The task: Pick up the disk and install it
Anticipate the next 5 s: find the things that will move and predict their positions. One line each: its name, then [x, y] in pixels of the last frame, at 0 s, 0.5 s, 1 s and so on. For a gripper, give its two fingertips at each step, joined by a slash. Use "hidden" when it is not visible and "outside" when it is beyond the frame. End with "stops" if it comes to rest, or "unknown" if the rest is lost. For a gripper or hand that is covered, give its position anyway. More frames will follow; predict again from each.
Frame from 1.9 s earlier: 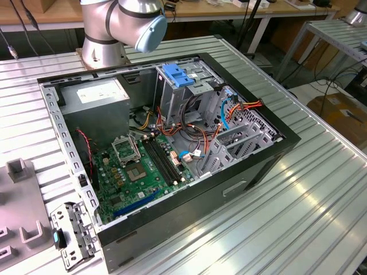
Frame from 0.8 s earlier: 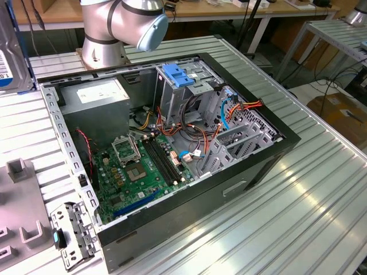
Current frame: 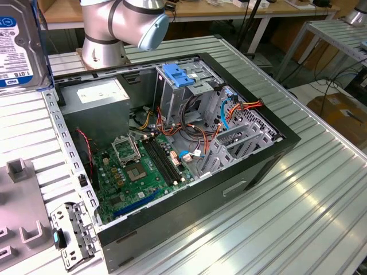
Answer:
hard disk in blue caddy: [18, 46] [24, 45] [30, 45] [38, 45] [47, 45] [55, 45] [64, 46] [80, 46] [100, 46] [113, 46] [125, 46]
gripper: outside outside outside outside/[2, 29] [23, 17]/[27, 27] [32, 18]/[37, 28] [37, 23]/[41, 34] [57, 28]/[62, 39] [75, 29]/[81, 39] [91, 29]/[97, 39] [105, 29]/[112, 39]

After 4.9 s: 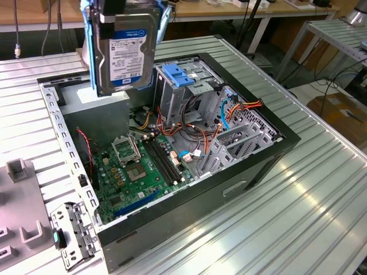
hard disk in blue caddy: [123, 46] [132, 45] [138, 45] [138, 46] [139, 46] [139, 47] [140, 48] [140, 49] [142, 50] [143, 51] [145, 53]
gripper: [102, 30]/[109, 39] [115, 29]/[122, 38] [117, 30]/[124, 39] [117, 30]/[124, 39] [117, 30]/[125, 39] [118, 31]/[125, 40] [118, 31]/[125, 40] [119, 32]/[126, 41] [119, 32]/[126, 41] [119, 32]/[127, 42] [121, 35]/[129, 44]

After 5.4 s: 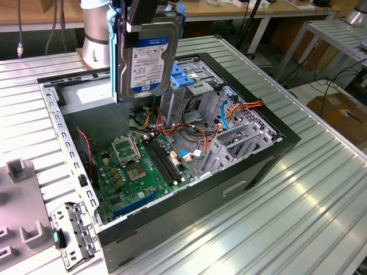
hard disk in blue caddy: [146, 54] [152, 54] [159, 53] [164, 56] [169, 60] [172, 63] [174, 65] [175, 66] [175, 66] [176, 67] [180, 69]
gripper: [123, 37]/[131, 47] [130, 38]/[138, 47] [141, 36]/[149, 46] [145, 38]/[153, 48] [149, 42]/[157, 52] [152, 46]/[161, 57] [155, 49]/[164, 60] [155, 49]/[164, 60] [155, 49]/[164, 60] [155, 49]/[164, 60] [157, 52]/[166, 63]

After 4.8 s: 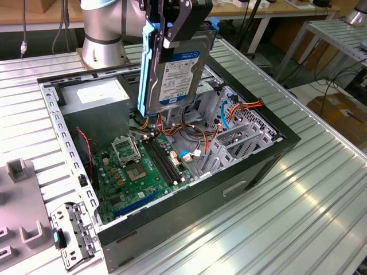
hard disk in blue caddy: [177, 68] [185, 72] [191, 73] [195, 72] [197, 74] [198, 74] [198, 75] [198, 75] [203, 80] [213, 82] [222, 81]
gripper: [156, 51]/[165, 61] [162, 57]/[171, 68] [172, 55]/[182, 66] [176, 55]/[185, 66] [178, 57]/[187, 68] [178, 58]/[188, 68] [178, 58]/[188, 68] [179, 58]/[189, 69] [183, 63]/[194, 75] [192, 67]/[203, 78] [205, 65]/[215, 75]

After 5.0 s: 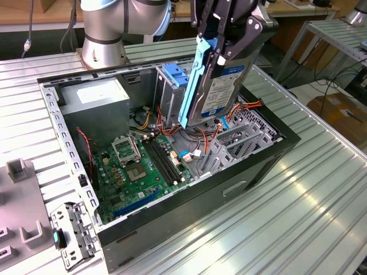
hard disk in blue caddy: [222, 81] [228, 82] [233, 85] [237, 89] [239, 89] [240, 89] [241, 89] [244, 88] [247, 90] [249, 94] [251, 97]
gripper: [205, 65]/[215, 75] [215, 64]/[225, 74] [218, 71]/[229, 82] [225, 74]/[236, 84] [229, 73]/[240, 83] [229, 73]/[240, 83] [230, 73]/[240, 83] [232, 72]/[242, 82] [239, 71]/[250, 80] [241, 76]/[252, 86] [243, 82]/[254, 92]

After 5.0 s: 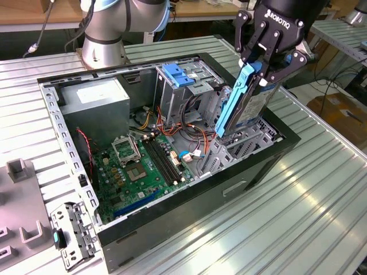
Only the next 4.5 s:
hard disk in blue caddy: [251, 97] [251, 101] [251, 105] [251, 106] [250, 107] [250, 108] [248, 113] [235, 138] [230, 148] [230, 148]
gripper: [243, 82]/[254, 92] [244, 85]/[255, 95] [245, 91]/[255, 101] [245, 92]/[255, 102] [244, 93]/[254, 103] [244, 94]/[254, 104] [244, 94]/[254, 104] [242, 93]/[255, 105] [239, 95]/[254, 110] [239, 104]/[248, 113]

